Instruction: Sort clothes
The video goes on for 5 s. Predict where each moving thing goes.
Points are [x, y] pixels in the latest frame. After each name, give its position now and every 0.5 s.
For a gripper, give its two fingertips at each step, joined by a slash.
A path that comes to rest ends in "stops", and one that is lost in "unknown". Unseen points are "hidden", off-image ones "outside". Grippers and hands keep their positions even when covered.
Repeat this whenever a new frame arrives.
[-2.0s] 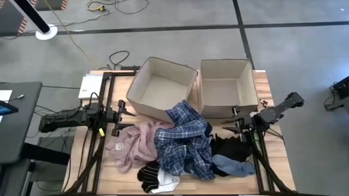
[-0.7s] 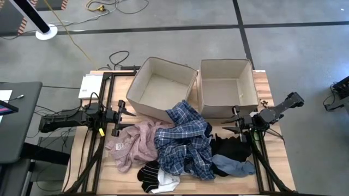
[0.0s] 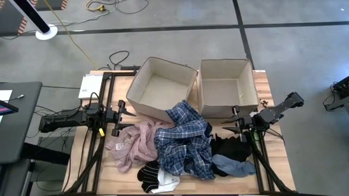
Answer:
robot's right gripper: [222, 128]/[221, 123] [222, 128]/[221, 123] [222, 128]/[221, 123] [222, 128]/[221, 123] [222, 128]/[221, 123] [222, 128]/[221, 123] [226, 124]/[225, 118] [238, 112]/[237, 106] [219, 124]/[219, 106] [190, 133]/[189, 115] [182, 143]/[180, 127]

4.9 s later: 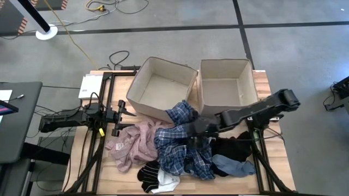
blue plaid shirt: [184, 143] [183, 145] [182, 144] [181, 141] [182, 138] [186, 135] [187, 139] [188, 144] [189, 148] [189, 151] [190, 152]
robot's right gripper: [183, 141]/[181, 125] [179, 146]/[178, 134] [178, 142]/[178, 141] [178, 137]/[178, 136] [184, 129]/[184, 128] [192, 122]/[192, 121] [197, 132]/[197, 130] [194, 139]/[193, 136] [190, 139]/[189, 136] [192, 143]/[191, 140] [192, 144]/[191, 138]

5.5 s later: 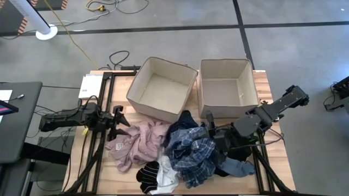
blue plaid shirt: [191, 154] [192, 153] [193, 151] [194, 148] [196, 146] [198, 139] [201, 133] [203, 126] [205, 126] [206, 107] [207, 99]
robot's left gripper: [131, 128]/[129, 136] [126, 119]/[125, 128] [137, 114]/[135, 127] [167, 120]/[161, 135] [182, 131]/[175, 144] [174, 124]/[170, 138] [180, 129]/[177, 143] [194, 136]/[191, 149] [198, 136]/[198, 137] [202, 92]/[202, 92] [209, 67]/[209, 67]
robot's right gripper: [192, 141]/[192, 141] [189, 135]/[189, 134] [184, 124]/[184, 123] [184, 121]/[184, 120] [190, 106]/[191, 106] [218, 72]/[218, 72] [218, 73]/[219, 72] [217, 74]/[218, 73] [215, 78]/[216, 77] [229, 72]/[229, 71] [235, 72]/[236, 71]

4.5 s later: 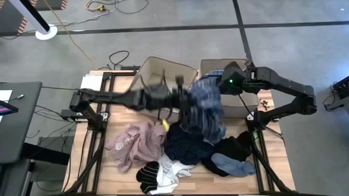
blue plaid shirt: [206, 107] [207, 99] [208, 93] [209, 91] [210, 92] [209, 93] [207, 93] [207, 92] [205, 92] [204, 93] [211, 89]
robot's left gripper: [202, 92]/[202, 92] [209, 67]/[209, 67] [206, 61]/[206, 61] [205, 58]/[205, 58] [206, 60]/[206, 60] [210, 61]/[210, 61] [210, 58]/[210, 58] [207, 56]/[207, 56] [208, 57]/[208, 57] [210, 64]/[210, 64] [205, 51]/[205, 57]
robot's right gripper: [229, 72]/[229, 71] [235, 72]/[236, 71] [239, 70]/[250, 66] [237, 81]/[246, 76] [243, 79]/[253, 74] [231, 81]/[239, 74] [225, 74]/[233, 68] [219, 93]/[224, 85] [215, 97]/[220, 88] [202, 89]/[204, 86] [214, 76]/[214, 76]

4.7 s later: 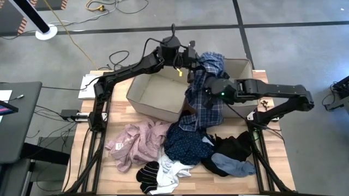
blue plaid shirt: [204, 93] [215, 86] [225, 79] [220, 88] stops
robot's left gripper: [210, 63]/[210, 63] [197, 47]/[197, 57] [198, 70]/[196, 80] [196, 96]/[192, 104] [201, 97]/[199, 105] [202, 93]/[201, 101] [201, 94]/[200, 102] [199, 85]/[199, 92] [200, 86]/[200, 86] [210, 78]/[210, 78] [215, 79]/[215, 79]
robot's right gripper: [204, 86]/[204, 86] [228, 65]/[228, 65] [242, 57]/[242, 57] [226, 76]/[227, 76] [223, 84]/[224, 83] [223, 81]/[225, 79] [224, 82]/[227, 80] [221, 86]/[224, 84] [219, 90]/[221, 87] [216, 96]/[218, 92] [210, 95]/[216, 85]

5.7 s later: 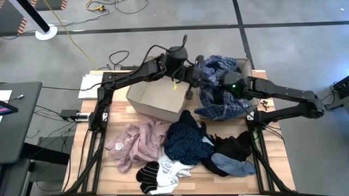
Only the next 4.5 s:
robot's left gripper: [213, 83]/[213, 84] [202, 78]/[200, 88] [195, 98]/[189, 107] [192, 116]/[187, 123] [201, 107]/[199, 116] [203, 110]/[201, 116] [203, 111]/[202, 115] [201, 113]/[201, 113] [207, 107]/[207, 107] [211, 81]/[211, 81]
robot's right gripper: [215, 77]/[215, 77] [241, 66]/[241, 66] [231, 81]/[232, 80] [224, 88]/[229, 83] [222, 87]/[228, 81] [226, 92]/[232, 86] [223, 93]/[229, 86] [221, 94]/[227, 87] [229, 100]/[235, 93] [229, 93]/[234, 86]

